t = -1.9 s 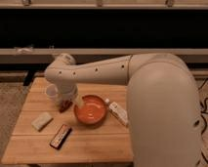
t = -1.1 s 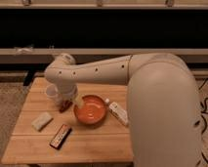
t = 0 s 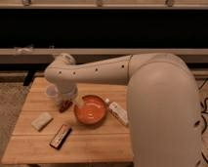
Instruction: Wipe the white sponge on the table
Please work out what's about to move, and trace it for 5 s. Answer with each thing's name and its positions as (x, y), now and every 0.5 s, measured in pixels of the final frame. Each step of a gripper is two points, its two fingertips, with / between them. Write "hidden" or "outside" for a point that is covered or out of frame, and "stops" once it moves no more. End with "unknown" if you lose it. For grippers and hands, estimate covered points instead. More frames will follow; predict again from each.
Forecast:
white sponge: (42, 122) (42, 122) (42, 122) (42, 122) (42, 122) (42, 122) (42, 122) (42, 122) (45, 122) (51, 121) (52, 123)
robot's right gripper: (81, 108)/(59, 102) (81, 108)/(59, 102) (75, 108)/(52, 103) (54, 117)/(31, 112) (50, 118)/(28, 114) (51, 119)/(30, 116) (51, 121)/(33, 118) (47, 120)/(41, 119) (46, 117)/(45, 117) (51, 116)/(50, 116) (58, 116)/(57, 116)

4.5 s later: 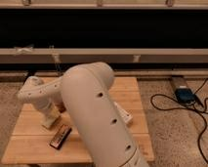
white sponge: (51, 121) (52, 123) (53, 125) (50, 128) (42, 129) (35, 127) (35, 122) (43, 116) (53, 115) (60, 116) (58, 122)
robot's right gripper: (51, 116)/(50, 116) (58, 116)/(57, 116) (58, 120)/(56, 120) (51, 124)/(50, 124) (42, 126)/(40, 126) (35, 124)/(34, 124) (35, 118)/(34, 118) (44, 111)/(43, 111) (54, 110)/(53, 110) (61, 113)/(60, 113) (59, 119)/(58, 118)

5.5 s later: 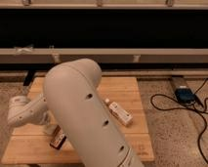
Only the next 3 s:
white sponge: (51, 127) (43, 131) (35, 129) (31, 125) (36, 119) (40, 118) (40, 118)
robot's right gripper: (53, 123)/(51, 123) (44, 126)/(43, 126) (36, 126)/(35, 126) (38, 121)/(26, 123) (47, 116)/(27, 115) (54, 114)/(35, 111) (55, 114)/(35, 111)

